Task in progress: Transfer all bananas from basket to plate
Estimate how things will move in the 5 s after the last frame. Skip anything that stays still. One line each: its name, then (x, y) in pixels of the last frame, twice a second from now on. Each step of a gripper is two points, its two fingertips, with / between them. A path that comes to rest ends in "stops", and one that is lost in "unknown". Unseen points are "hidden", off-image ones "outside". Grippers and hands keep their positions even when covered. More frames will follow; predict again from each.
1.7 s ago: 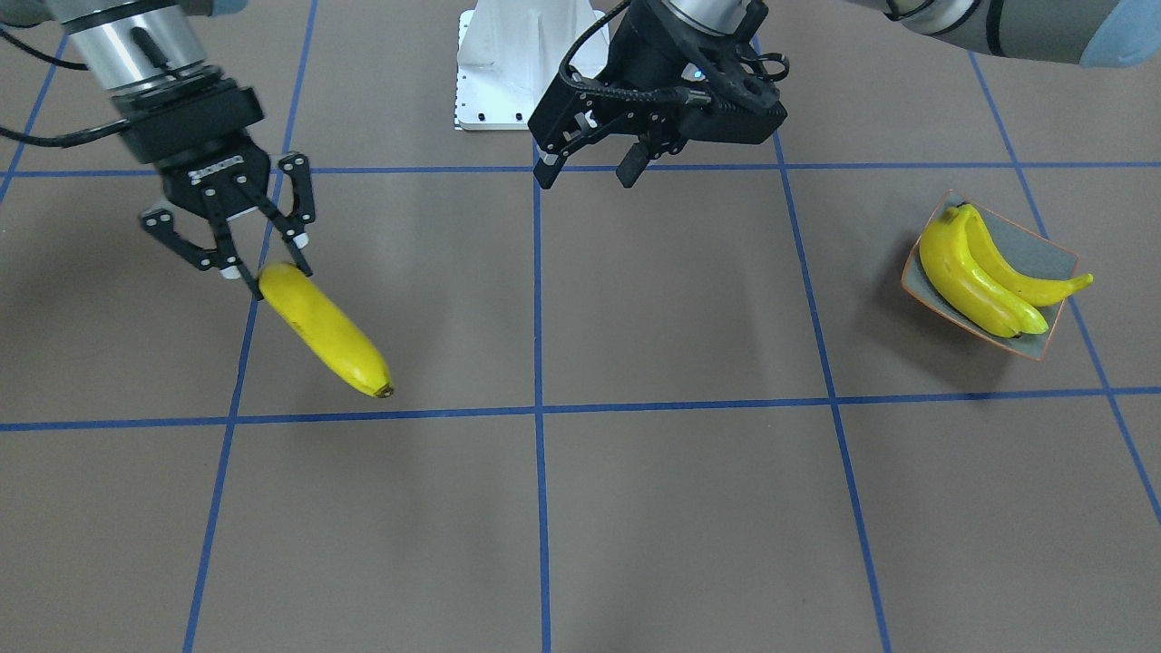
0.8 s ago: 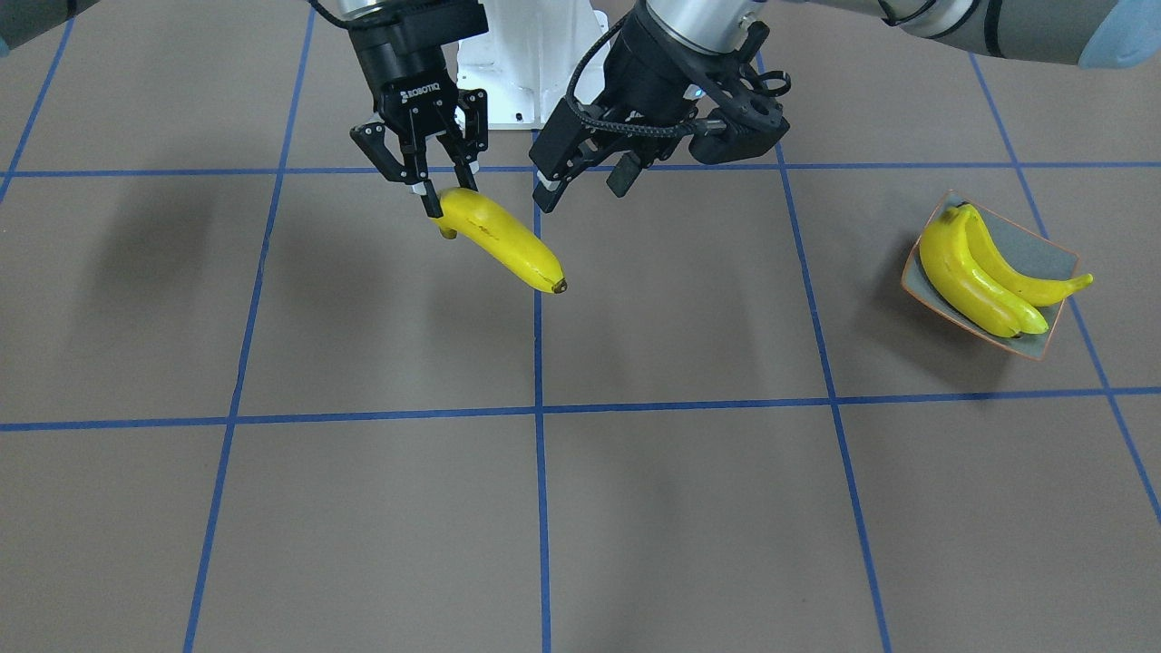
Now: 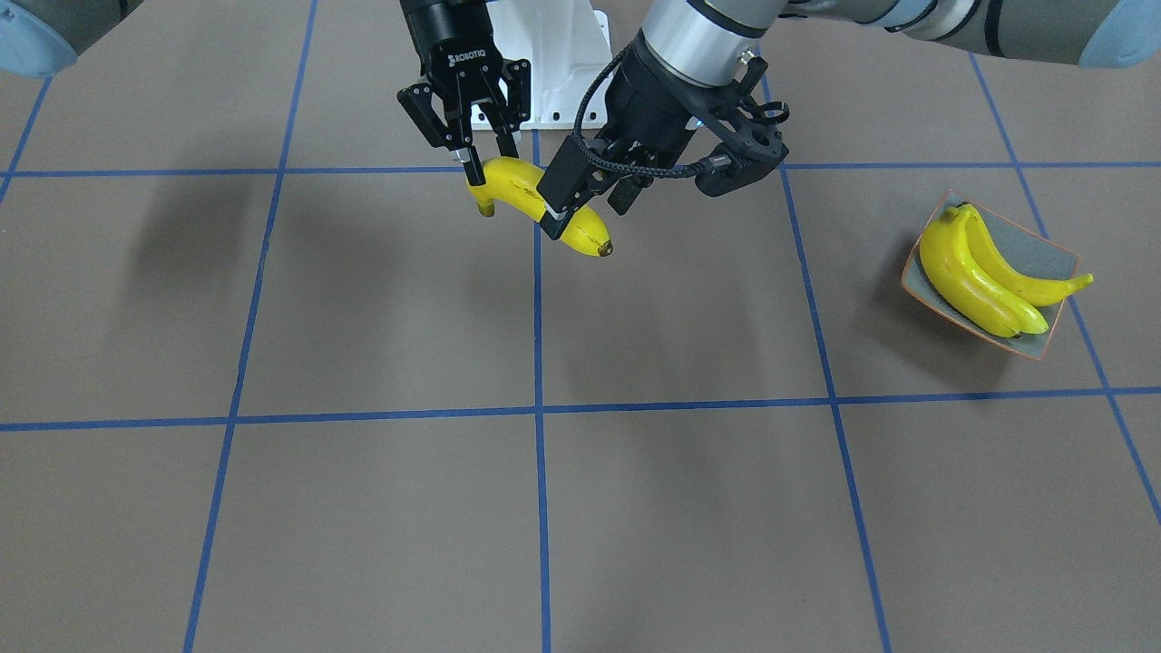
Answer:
yellow banana: (541, 203) (549, 200) (556, 197) (560, 194) (563, 191) (565, 190) (570, 189) (604, 181) (675, 177) (767, 184) (874, 198)
robot's left gripper: (612, 211)/(549, 231) (613, 212)/(550, 232) (603, 199)/(540, 216) (597, 202)/(553, 214) (589, 200)/(557, 208) (587, 195)/(557, 202) (590, 196)/(561, 203) (628, 187)/(600, 191) (691, 181)/(663, 181) (774, 192)/(744, 188) (893, 213)/(862, 205)
robot's right gripper: (513, 176)/(482, 187) (522, 172)/(490, 183) (529, 170)/(497, 181) (531, 170)/(500, 182) (532, 168)/(501, 179) (547, 149)/(480, 172) (524, 163)/(447, 193) (406, 252)/(310, 289) (207, 364)/(87, 407) outside outside

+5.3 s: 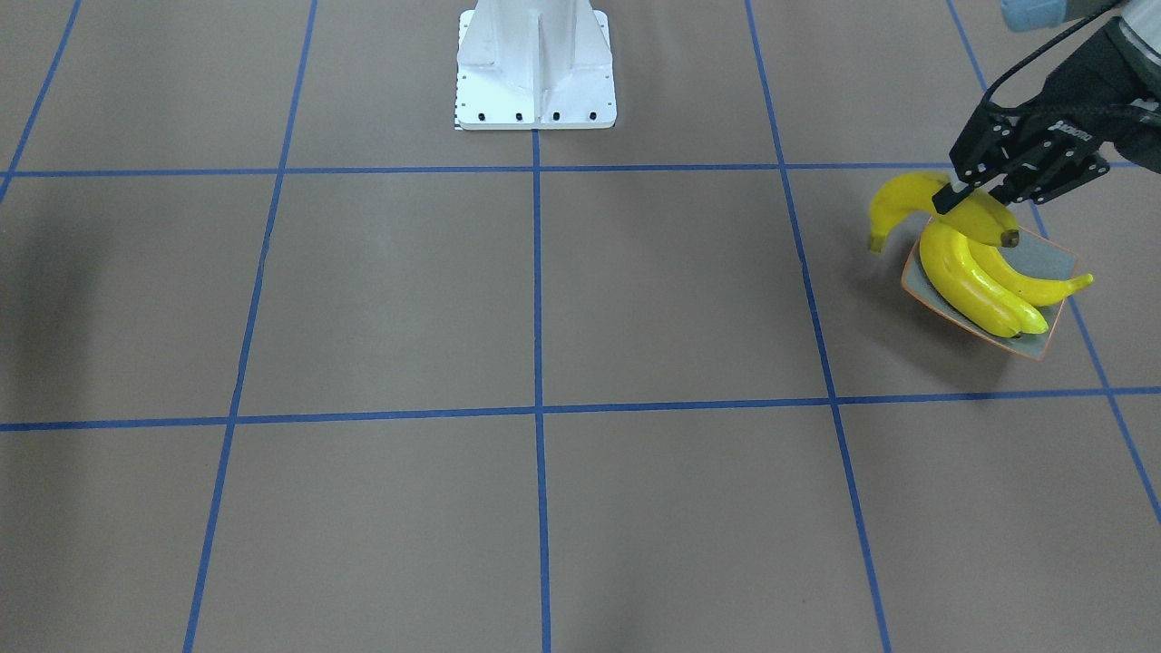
yellow banana: (941, 207) (1002, 205) (1052, 202) (1073, 201) (1065, 218) (1051, 228) (1038, 240) (1025, 253) (1012, 267) stops
robot's left gripper: (966, 220)/(936, 209) (1039, 223)/(1008, 209) (1079, 214)/(1047, 199) (1098, 210)/(1065, 198) (1082, 225)/(1047, 215) (1076, 235)/(1039, 226) (1048, 242)/(1013, 233) (1023, 250)/(990, 242) (1021, 268)/(987, 260) (1025, 274)/(990, 266) (1042, 276)/(974, 259)

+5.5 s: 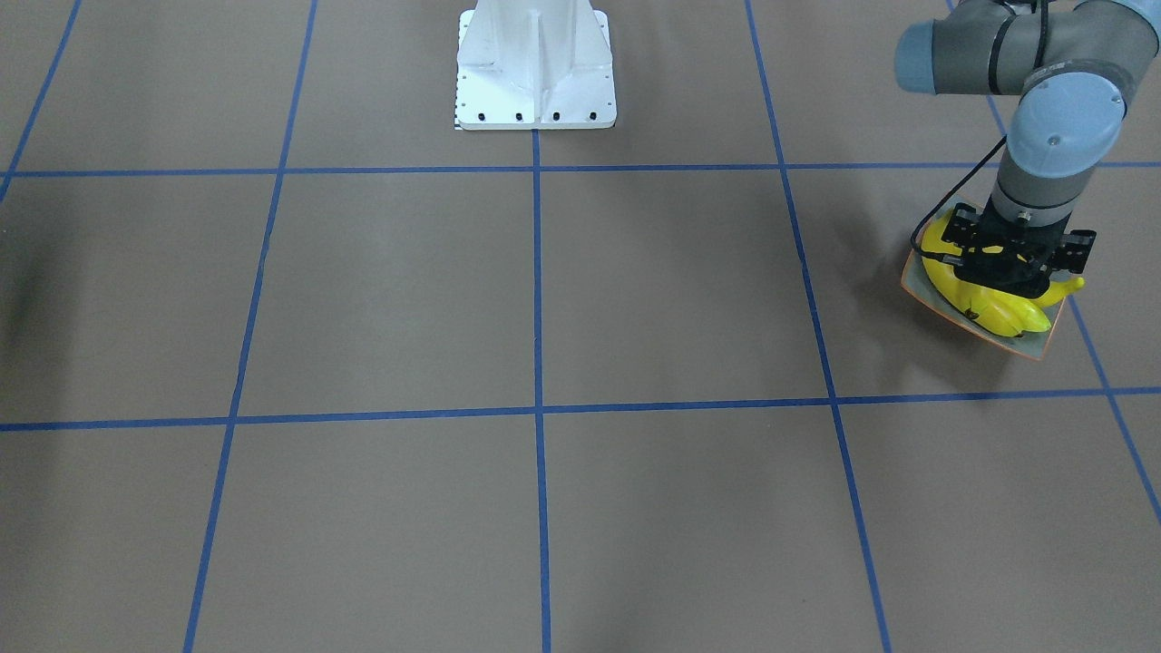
robot's left gripper: (1043, 274)/(968, 255) (1076, 255)/(995, 237) outside/(1102, 214) outside outside outside outside outside stops

